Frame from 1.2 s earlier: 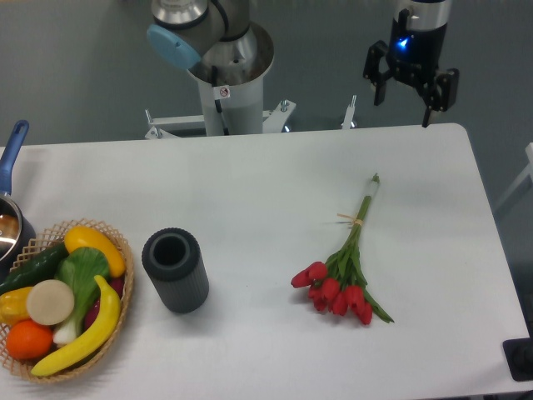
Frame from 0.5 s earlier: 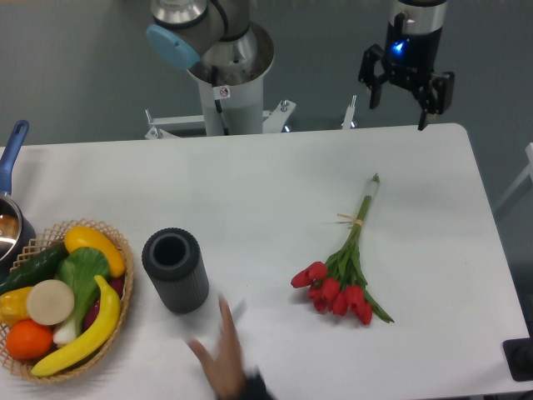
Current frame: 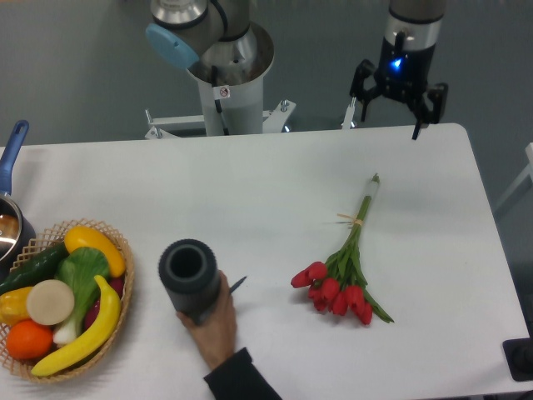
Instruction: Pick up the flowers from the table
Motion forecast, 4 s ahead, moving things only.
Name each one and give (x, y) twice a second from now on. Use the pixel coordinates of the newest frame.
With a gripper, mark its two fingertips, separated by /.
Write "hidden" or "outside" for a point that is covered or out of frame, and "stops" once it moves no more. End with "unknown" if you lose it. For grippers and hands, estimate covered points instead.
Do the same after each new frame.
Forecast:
bunch of red tulips: (345, 260) (345, 260) (345, 260) (345, 260) (345, 260) (345, 260) (345, 260) (346, 259) (361, 252)
gripper: (414, 134)/(367, 119) (404, 186)/(359, 168) (392, 221)/(350, 202) (371, 243)/(332, 222) (373, 253)/(335, 232) (369, 254)/(332, 233) (359, 254)/(338, 242) (357, 252)/(346, 246) (371, 246)/(359, 240)

